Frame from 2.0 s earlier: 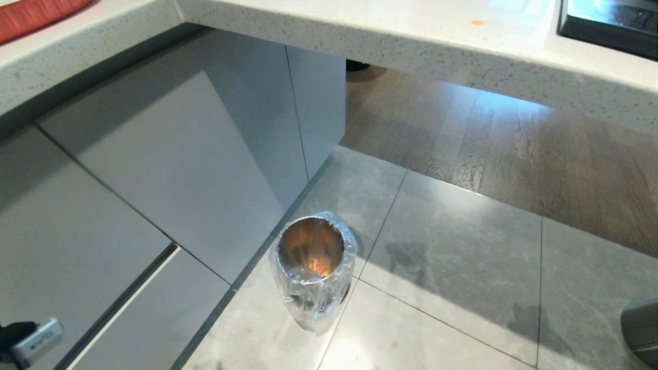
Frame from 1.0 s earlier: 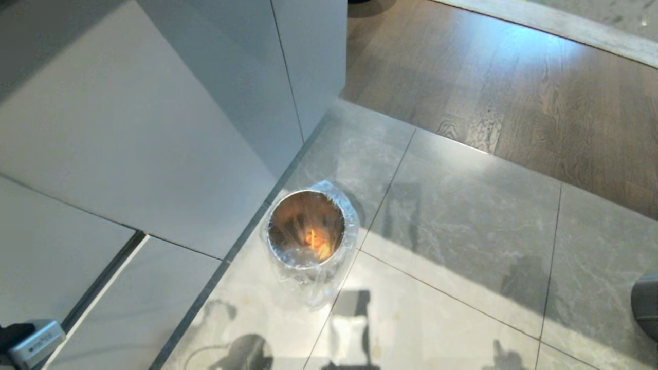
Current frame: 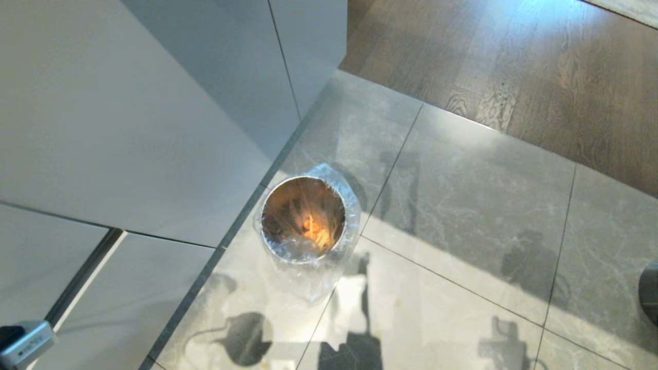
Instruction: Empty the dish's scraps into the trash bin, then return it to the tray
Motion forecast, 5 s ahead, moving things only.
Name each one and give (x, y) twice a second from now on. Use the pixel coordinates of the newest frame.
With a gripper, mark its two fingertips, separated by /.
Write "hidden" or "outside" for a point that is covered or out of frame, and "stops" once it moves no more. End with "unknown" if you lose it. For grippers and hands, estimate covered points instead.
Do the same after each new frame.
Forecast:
light blue bowl: hidden hidden (196, 362) (222, 353) (230, 346) (242, 323) (255, 293) (269, 264) (275, 241) (281, 221) (300, 203)
yellow food strip: hidden hidden (197, 360) (218, 351) (225, 343) (234, 319) (246, 289) (257, 259) hidden hidden hidden
large orange food scrap: hidden hidden (221, 351) (243, 340) (249, 333) (258, 310) (268, 281) (278, 252) (282, 230) (288, 211) (306, 200)
small orange food scrap: hidden hidden (224, 368) (243, 364) (247, 360) (256, 336) (267, 305) (277, 273) (283, 250) (289, 226) (304, 196)
robot's left gripper: outside outside (165, 351)/(166, 351) (188, 348)/(189, 349) (194, 340)/(195, 341) (209, 306)/(210, 307) (220, 282)/(221, 283) (236, 252)/(238, 253) (240, 230)/(241, 230) (243, 212)/(244, 213) (270, 186)/(272, 187)

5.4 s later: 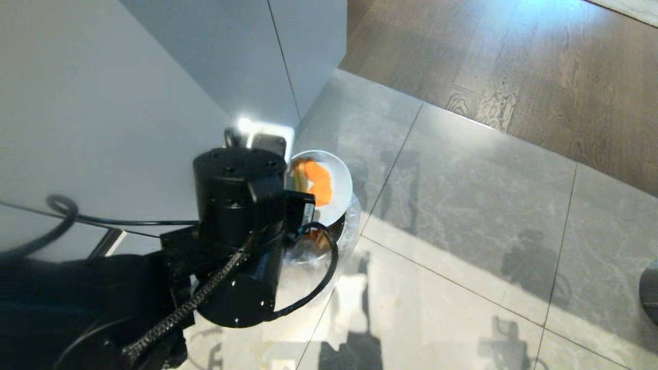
light blue bowl: (315, 189) (291, 186) (278, 173) (274, 163) (274, 144) (273, 123) (268, 127) (278, 144) (287, 151) (282, 147) (276, 139)
yellow food strip: (300, 182) (277, 180) (267, 169) (263, 160) (265, 141) (264, 118) (259, 123) (269, 139) (287, 147) (292, 146) (288, 140)
large orange food scrap: (321, 191) (296, 185) (284, 172) (280, 163) (281, 145) (283, 125) (277, 130) (284, 146) (294, 150) (292, 142) (286, 135)
small orange food scrap: (316, 172) (292, 167) (281, 156) (279, 148) (281, 129) (281, 107) (277, 112) (287, 132) (296, 142) (292, 138) (287, 129)
robot's left gripper: (280, 182)/(282, 183) (252, 178)/(253, 178) (247, 163)/(248, 164) (243, 153)/(245, 153) (245, 126)/(247, 127) (244, 112)/(246, 112) (235, 108)/(237, 108) (250, 130)/(251, 131) (271, 135)/(272, 137) (265, 128)/(266, 129) (256, 120)/(257, 121)

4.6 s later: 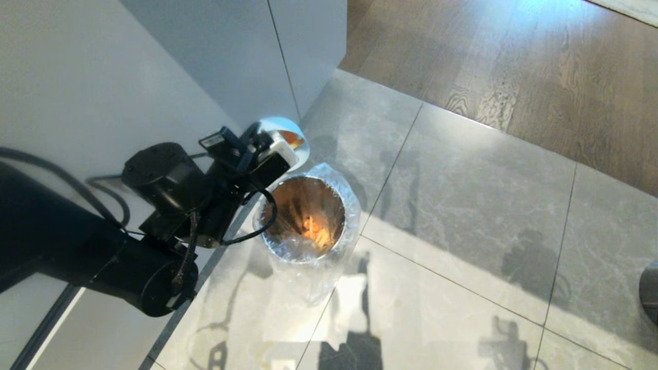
light blue bowl: (280, 145) (275, 136) (274, 127) (277, 166) (280, 205) (292, 207) (285, 181) (276, 154) (283, 162) (295, 158) (290, 158)
yellow food strip: (292, 145) (287, 138) (282, 136) (283, 174) (285, 212) (295, 214) (290, 187) (280, 163) (287, 174) (299, 187) (311, 218)
large orange food scrap: (290, 140) (284, 133) (278, 128) (281, 167) (285, 206) (293, 208) (287, 182) (277, 157) (285, 168) (297, 164) (292, 162)
small orange food scrap: (290, 136) (286, 127) (285, 121) (285, 161) (285, 201) (293, 205) (288, 179) (280, 154) (287, 164) hidden hidden
robot's left gripper: (263, 127)/(264, 129) (253, 115)/(255, 116) (252, 102)/(254, 104) (267, 163)/(268, 165) (274, 184)/(275, 186) (289, 189)/(289, 190) (282, 163)/(282, 164) (271, 136)/(272, 137) (280, 143)/(280, 145) (299, 144)/(299, 145) (291, 140)/(291, 142)

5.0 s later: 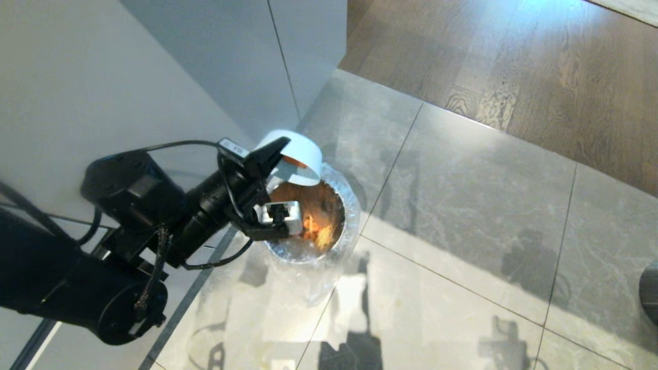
light blue bowl: (290, 158) (273, 120) (261, 104) (263, 117) (257, 171) (247, 182) (236, 194) (226, 205) (186, 220) (135, 253) (67, 320)
large orange food scrap: (292, 162) (273, 135) (284, 191) (304, 230) stops
robot's left gripper: (291, 140)/(291, 142) (270, 100)/(270, 102) (256, 82)/(257, 83) (260, 95)/(261, 97) (245, 149)/(245, 150) (218, 158)/(219, 160) (212, 179)/(214, 179) (199, 185)/(200, 186) (162, 181)/(164, 182) (100, 207)/(102, 208) (21, 274)/(23, 276)

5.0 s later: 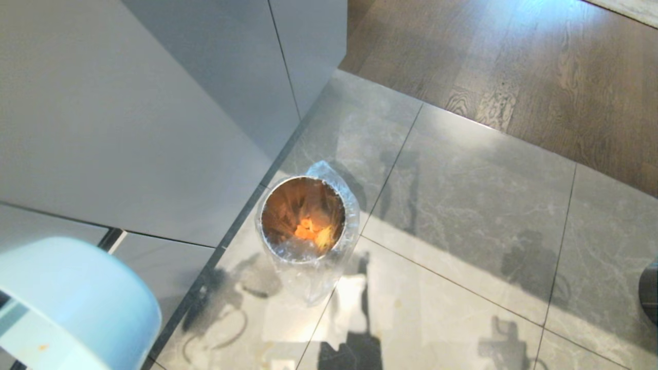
light blue bowl: (67, 320) (81, 354) (106, 369) (121, 369) (104, 369) (97, 369) stops
yellow food strip: (314, 224) (314, 224) (314, 224) (314, 224) (314, 224) (314, 224) (314, 224) (314, 224) (315, 232) (316, 243) (318, 257)
large orange food scrap: (304, 230) (304, 230) (304, 230) (304, 230) (304, 230) (304, 230) (304, 230) (304, 230) (306, 238) (307, 248) (309, 261)
small orange food scrap: (305, 223) (305, 223) (305, 223) (305, 223) (305, 223) (305, 223) (305, 223) (305, 223) (307, 231) (309, 242) (310, 256)
robot's left gripper: (21, 274)/(23, 276) (17, 337)/(19, 338) outside outside outside outside stops

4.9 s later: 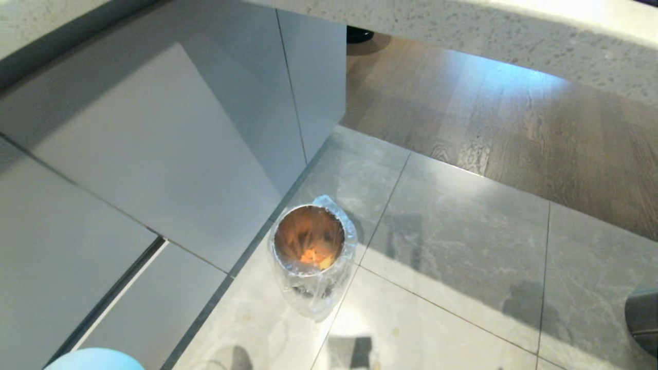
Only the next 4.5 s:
yellow food strip: (318, 253) (319, 267) (320, 280) (321, 290) (321, 293) (321, 294) (321, 294) (321, 294) (318, 294) (315, 293)
large orange food scrap: (308, 258) (310, 271) (311, 283) (313, 293) (314, 297) (314, 297) (314, 297) (314, 297) (311, 297) (307, 296)
small orange food scrap: (309, 252) (311, 266) (312, 280) (314, 290) (315, 293) (315, 294) (315, 294) (315, 294) (312, 294) (308, 293)

